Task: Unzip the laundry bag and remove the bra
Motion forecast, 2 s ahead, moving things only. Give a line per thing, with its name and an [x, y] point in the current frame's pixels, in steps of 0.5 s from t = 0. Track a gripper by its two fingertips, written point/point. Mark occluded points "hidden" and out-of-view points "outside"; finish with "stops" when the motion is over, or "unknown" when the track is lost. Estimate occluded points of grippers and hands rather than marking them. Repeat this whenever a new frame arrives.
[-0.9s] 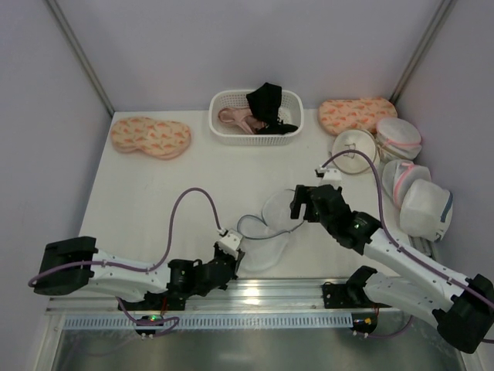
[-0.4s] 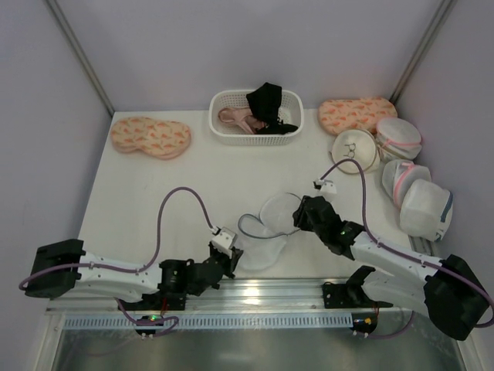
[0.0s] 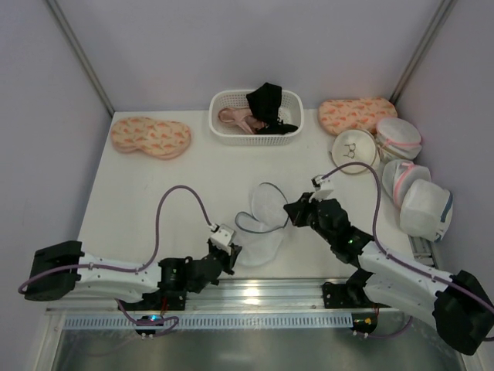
white mesh laundry bag with grey zipper: [261, 226] [269, 228] [272, 232] [267, 237] [264, 240]
robot's left gripper: [241, 246]/[241, 246] [252, 227]/[252, 227] [248, 215]/[271, 225] [223, 211]/[247, 217] [215, 216]/[239, 221]
robot's right gripper: [285, 206]/[286, 206] [282, 211]/[282, 211] [276, 230]/[277, 230] [272, 237]/[276, 233] [267, 233]/[284, 214]

